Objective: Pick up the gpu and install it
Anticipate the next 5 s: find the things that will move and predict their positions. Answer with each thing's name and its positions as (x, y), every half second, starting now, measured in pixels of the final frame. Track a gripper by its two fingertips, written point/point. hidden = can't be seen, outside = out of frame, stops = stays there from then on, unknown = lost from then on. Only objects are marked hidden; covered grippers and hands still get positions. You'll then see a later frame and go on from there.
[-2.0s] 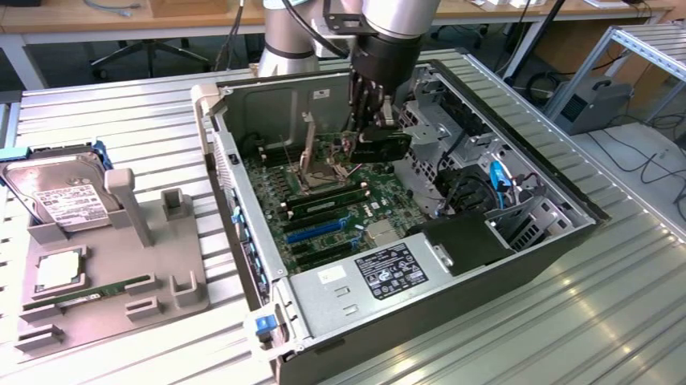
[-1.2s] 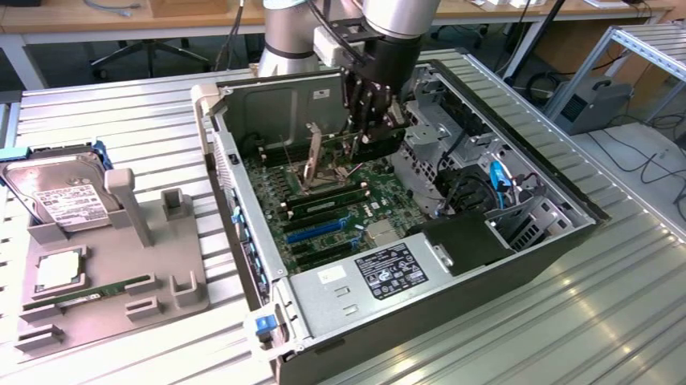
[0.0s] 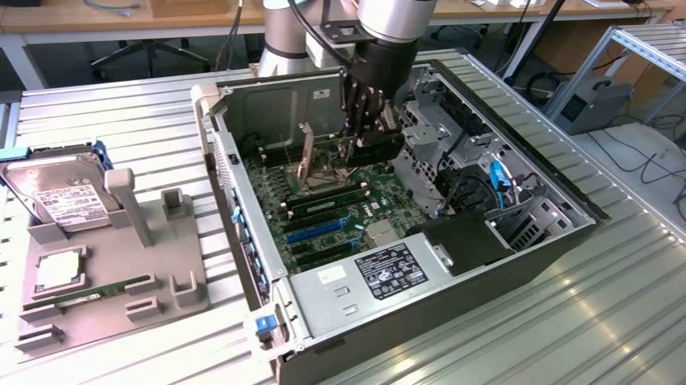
graphics card: (352, 154) (350, 155) (350, 156) (348, 158) (347, 160) (346, 161) (345, 163) (342, 165) (338, 166) stops
gripper: (350, 145)/(355, 153) (349, 146)/(354, 155) (348, 148)/(353, 157) (348, 149)/(353, 158) (346, 151)/(351, 160) (345, 153)/(350, 162) (344, 154)/(348, 163) (340, 155)/(345, 164) (338, 157)/(342, 166) stops

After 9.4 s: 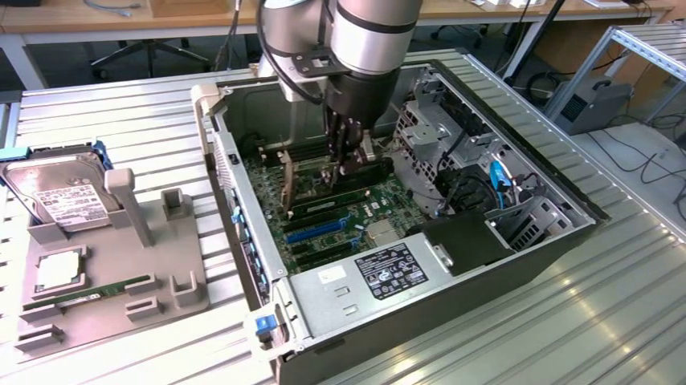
graphics card: (339, 179) (337, 182) (335, 186) (331, 190) (329, 193) (327, 195) (325, 197) (323, 200) (321, 202) stops
gripper: (336, 170)/(340, 179) (334, 173)/(339, 183) (331, 177)/(335, 186) (328, 181)/(332, 190) (325, 184)/(329, 194) (324, 188)/(328, 197) (322, 190)/(326, 200) (320, 193)/(324, 203) (318, 196)/(322, 206) stops

